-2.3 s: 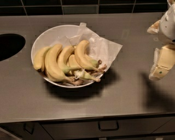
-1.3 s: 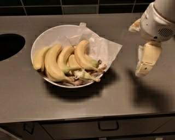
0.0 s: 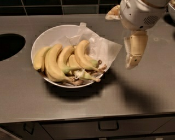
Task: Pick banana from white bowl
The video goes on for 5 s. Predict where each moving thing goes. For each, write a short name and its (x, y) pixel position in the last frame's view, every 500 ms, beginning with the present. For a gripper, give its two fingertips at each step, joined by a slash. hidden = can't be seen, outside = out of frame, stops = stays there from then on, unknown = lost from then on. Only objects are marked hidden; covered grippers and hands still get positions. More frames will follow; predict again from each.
robot gripper: (106, 18)/(128, 68) (99, 17)/(124, 66) (93, 16)/(122, 64) (89, 16)/(122, 62) (87, 16)/(121, 62) (78, 14)/(117, 56) (74, 15)/(115, 53) (72, 17)/(113, 53) (67, 22)/(108, 53) (64, 27)/(104, 54) (66, 33)/(100, 56)

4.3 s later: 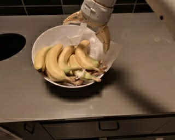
robot gripper: (63, 24)/(105, 53) (65, 31)/(101, 55) (67, 38)/(97, 57) (64, 33)/(105, 57) (67, 36)/(105, 58) (70, 40)/(102, 57) (74, 45)/(99, 56) (66, 40)/(90, 53) (65, 43)/(88, 54) (67, 46)/(89, 56) (69, 46)/(92, 56)

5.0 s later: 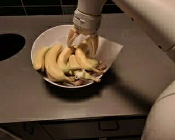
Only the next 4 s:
yellow banana: (84, 58) (84, 59) (84, 59) (84, 59) (84, 59) (84, 60) (83, 59) (82, 57) (81, 54)
robot gripper: (69, 46)/(92, 56) (71, 48)/(91, 56) (73, 49)/(90, 56) (74, 50)/(89, 56) (73, 51)/(89, 56) (75, 52)/(88, 56) (76, 49)/(88, 54) (75, 44)/(87, 50) (75, 39)/(87, 46)

